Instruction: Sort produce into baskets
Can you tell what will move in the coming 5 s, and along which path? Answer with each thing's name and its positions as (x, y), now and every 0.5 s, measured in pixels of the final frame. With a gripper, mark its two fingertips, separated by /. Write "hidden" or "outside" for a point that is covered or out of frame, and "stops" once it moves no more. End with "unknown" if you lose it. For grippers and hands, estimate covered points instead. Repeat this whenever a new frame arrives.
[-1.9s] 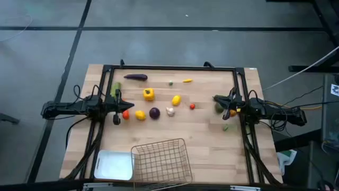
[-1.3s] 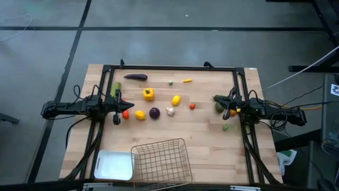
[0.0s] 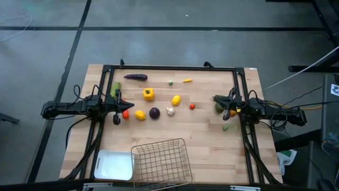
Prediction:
robot's right gripper: (214, 99)/(214, 99) (214, 100)/(214, 99) (213, 102)/(215, 95) (216, 101)/(218, 92) (218, 98)/(222, 92) (219, 99)/(225, 91) (225, 106)/(231, 97) (228, 106)/(233, 97) (230, 105)/(236, 97) (230, 107)/(235, 99) (231, 108)/(238, 98)

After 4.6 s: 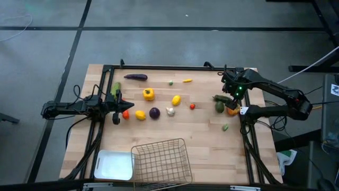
orange tomato: (232, 110) (232, 109) (233, 109) (233, 109) (233, 110) (234, 110) (234, 110) (230, 109) (214, 119) (198, 129) (186, 138)
robot's right gripper: (230, 106)/(235, 98) (232, 109)/(239, 100) (230, 109)/(238, 100) (228, 110)/(236, 101) (229, 111)/(236, 102) (229, 114)/(237, 106) (229, 114)/(236, 107) (225, 111)/(232, 105) (216, 106)/(223, 99) (198, 124)/(200, 114) (182, 149)/(180, 137)

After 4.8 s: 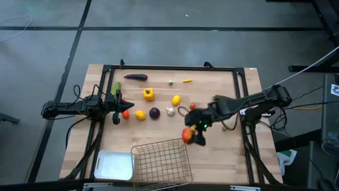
orange tomato: (189, 135) (181, 143) (173, 150) (167, 157) (166, 157) (167, 161) (168, 165) (168, 166) stops
robot's right gripper: (188, 142)/(187, 131) (175, 156)/(172, 143) (168, 162)/(166, 149) (168, 161)/(165, 149) (167, 162)/(165, 150) (168, 168)/(165, 155) (170, 171)/(166, 158) (170, 173)/(165, 159) (170, 173)/(164, 159) stops

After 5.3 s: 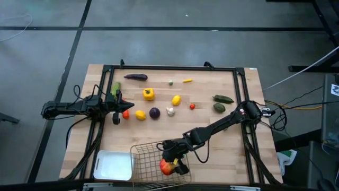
orange tomato: (167, 167) (164, 169) (162, 171) stops
dark green avocado: (219, 108) hidden hidden hidden hidden hidden hidden hidden hidden (191, 108) (182, 128)
robot's right gripper: (169, 173)/(163, 159) (162, 168)/(159, 152) (173, 147)/(172, 132) (199, 119)/(201, 104) (213, 112)/(218, 99) (217, 110)/(223, 99) (217, 111)/(223, 101) (216, 112)/(221, 104) (211, 112)/(214, 106) (192, 110)/(194, 104) (182, 134)/(181, 126)

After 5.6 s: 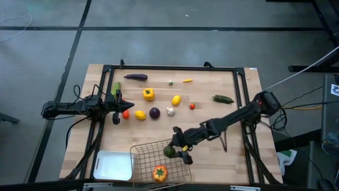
dark green avocado: (169, 151) (166, 151) (166, 150) (154, 158) (159, 159) stops
robot's left gripper: (134, 105)/(134, 105) (134, 105)/(134, 105) (134, 102)/(134, 102) (134, 101)/(134, 101) (131, 92)/(132, 97) (129, 87)/(130, 95) (136, 81)/(139, 90) (146, 76)/(151, 83) (149, 78)/(154, 85) (148, 78)/(153, 86) (145, 81)/(151, 90)
robot's right gripper: (169, 156)/(167, 148) (165, 156)/(164, 147) (165, 155)/(163, 146) (164, 153)/(162, 141) (163, 145)/(161, 133) (168, 125)/(167, 114) (176, 102)/(178, 92) (180, 88)/(185, 79) stops

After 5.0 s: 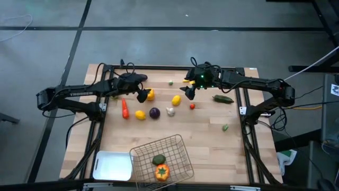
yellow bell pepper: (149, 94) (149, 94) (149, 94) (149, 94) (148, 93) (149, 91) (149, 89) (144, 97) (131, 117) (122, 133) hidden
robot's left gripper: (145, 81)/(151, 90) (146, 87)/(149, 99) (148, 86)/(151, 97) (150, 86)/(152, 97) (149, 89)/(152, 99) (149, 90)/(151, 98) (149, 85)/(152, 94) (146, 91)/(149, 101) (127, 116)/(132, 124) (116, 143)/(123, 151) (120, 155)/(127, 163)

